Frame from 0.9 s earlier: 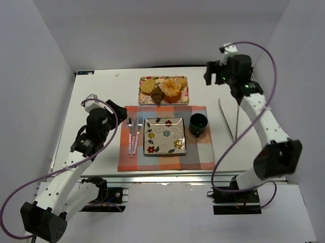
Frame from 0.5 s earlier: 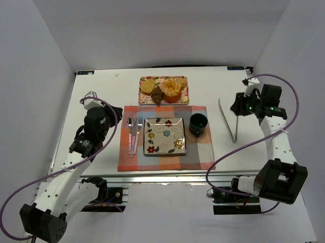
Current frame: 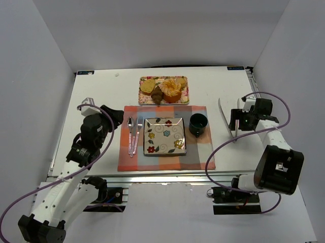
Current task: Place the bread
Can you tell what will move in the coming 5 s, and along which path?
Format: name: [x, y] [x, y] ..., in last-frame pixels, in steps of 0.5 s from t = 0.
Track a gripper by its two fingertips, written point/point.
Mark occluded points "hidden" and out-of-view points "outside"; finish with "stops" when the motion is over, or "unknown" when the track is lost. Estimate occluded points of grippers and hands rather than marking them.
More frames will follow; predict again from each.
metal tongs: [230, 121] [230, 121] [231, 119] [211, 88] [175, 97] [172, 94] [172, 95] [172, 95] [173, 95] [171, 94] [174, 108]
brown croissant: [157, 95] [157, 95] [157, 95] [157, 95] [157, 95] [157, 95] [157, 95] [157, 95] [157, 96] [154, 97] [153, 109]
robot's left gripper: [116, 115]/[122, 111] [117, 116]/[123, 112] [117, 117]/[124, 112] [117, 117]/[123, 112] [114, 117]/[121, 112] [112, 119]/[119, 114] stops
robot's right gripper: [230, 127]/[245, 127] [226, 129]/[241, 129] [230, 126]/[233, 126] [214, 96]/[221, 91] [180, 107]/[183, 99] [177, 99]/[179, 91] [177, 100]/[179, 92] [176, 100]/[179, 92] [178, 98]/[179, 95] [177, 97]/[178, 94] [181, 110]/[181, 107]

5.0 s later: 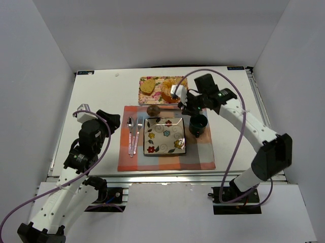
metal tongs: [174, 109] [178, 124] [172, 104] [163, 92] [161, 92] [160, 96] [159, 92] [180, 125] [189, 141] [197, 130] [217, 102]
brown croissant: [153, 110] [154, 121] stops
yellow bread slice: [148, 86] [148, 86] [148, 86] [148, 86] [148, 87] [146, 85] [143, 83] [158, 115] [168, 130] [171, 132] [171, 133]
robot's right gripper: [182, 113]/[183, 110] [187, 127]/[187, 124] [178, 108]/[181, 103] [168, 97]/[171, 91] [165, 98]/[168, 92] [166, 99]/[167, 97] [166, 96]/[167, 93] [191, 133]/[192, 130] [198, 146]/[199, 141] [194, 138]/[196, 131] [222, 106]/[224, 106]

